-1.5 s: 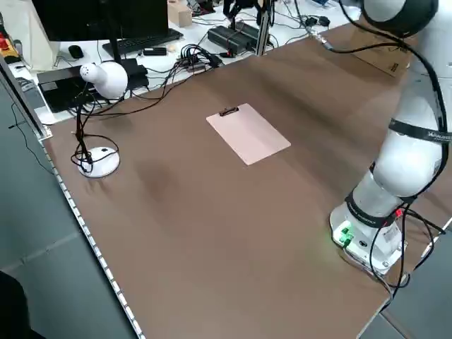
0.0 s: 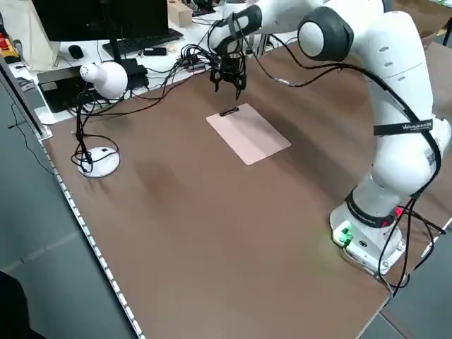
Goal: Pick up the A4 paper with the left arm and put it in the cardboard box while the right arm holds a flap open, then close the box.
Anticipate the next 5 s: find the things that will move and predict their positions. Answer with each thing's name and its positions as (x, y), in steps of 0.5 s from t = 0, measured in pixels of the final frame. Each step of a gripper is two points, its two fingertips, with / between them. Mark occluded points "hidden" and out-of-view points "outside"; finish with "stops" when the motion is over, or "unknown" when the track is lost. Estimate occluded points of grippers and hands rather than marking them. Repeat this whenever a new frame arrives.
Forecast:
brown cardboard box: (408, 14) (408, 13) (409, 12) (409, 12) (408, 13) (406, 15) (405, 17) (403, 19) (400, 22) (397, 26) (391, 32)
black robot gripper: (216, 92)/(237, 100) (217, 96)/(237, 104) (218, 99)/(237, 108) (218, 102)/(237, 111) (218, 103)/(237, 112) (218, 103)/(236, 113) (218, 104)/(236, 115) (219, 106)/(235, 116) (220, 107)/(235, 116) (221, 108)/(234, 116) (223, 109)/(231, 113)

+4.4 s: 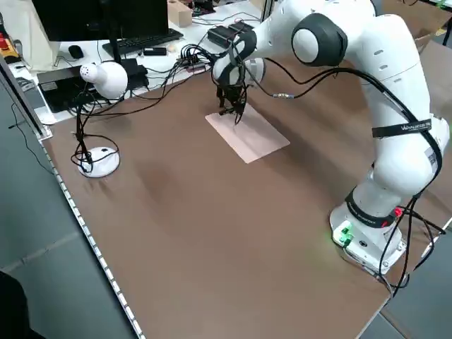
pale pink clipboard with paper: (247, 132) (249, 129) (251, 123) (249, 113) (241, 101) (239, 81) (237, 61) (242, 47) (252, 35) (265, 23) (293, 11)
brown cardboard box: (398, 25) (393, 30) (384, 38) (370, 48) (357, 56) (351, 60) (344, 65) (342, 67) stops
black robot gripper: (221, 108)/(234, 117) (222, 109)/(232, 114) (223, 109)/(230, 112) (219, 105)/(226, 107) (210, 91)/(218, 93) (207, 71)/(215, 73) (203, 52)/(212, 54) (207, 37)/(215, 39) (215, 26)/(224, 28) (227, 16)/(235, 17) (252, 10)/(261, 9)

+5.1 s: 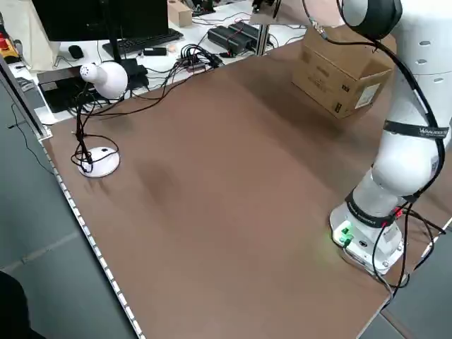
pale pink clipboard with paper: (298, 8) (323, 3) (339, 2) (345, 6) (348, 12) (351, 17) (355, 21) stops
black robot gripper: (257, 8)/(266, 7) (284, 4)/(292, 3) (304, 2)/(310, 0) outside outside outside (323, 3)/(329, 1) stops

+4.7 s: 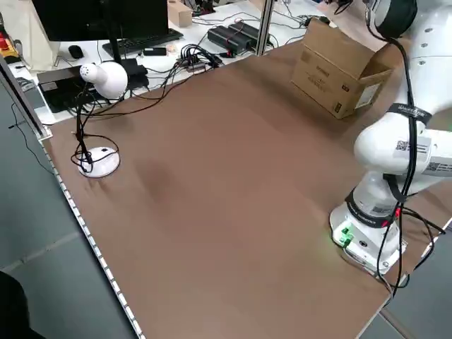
pale pink clipboard with paper: (357, 23) (356, 24) (354, 25) (352, 28) (349, 34) (346, 40) (345, 42) (345, 43) (346, 44) (348, 48) (348, 51)
black robot gripper: (326, 3)/(332, 1) (323, 3)/(329, 2) (320, 3)/(327, 3) (318, 6)/(324, 6) (316, 13)/(323, 13) (315, 19)/(322, 20) (315, 21)/(322, 23) (315, 23)/(322, 24) (316, 24)/(323, 26) (319, 25)/(326, 28) (319, 26)/(326, 29)

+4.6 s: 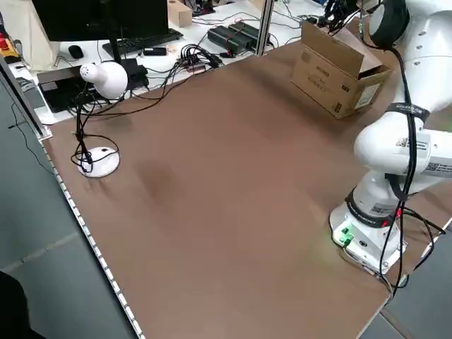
pale pink clipboard with paper: (348, 49) (348, 51) (348, 54) (347, 56) (347, 59) (346, 61) (345, 64) (344, 67) (344, 69) hidden hidden
black robot gripper: (319, 25)/(326, 28) (319, 26)/(326, 30) (319, 27)/(326, 31) (320, 28)/(327, 32) (321, 30)/(328, 34) (322, 31)/(329, 36) (324, 33)/(331, 38) (326, 35)/(333, 40) (327, 36)/(335, 43) (326, 37)/(336, 47) (323, 36)/(336, 47)

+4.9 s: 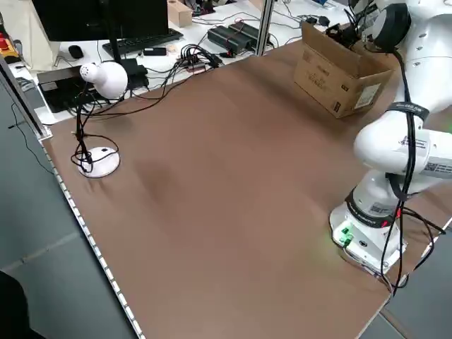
black robot gripper: (326, 37)/(338, 49) (313, 29)/(328, 36) (300, 21)/(318, 23) (287, 13)/(309, 10) (290, 23)/(312, 19) (293, 34)/(315, 29) (298, 42)/(321, 36) (313, 41)/(335, 35) (322, 41)/(344, 36) (324, 46)/(345, 41) (326, 50)/(347, 46)

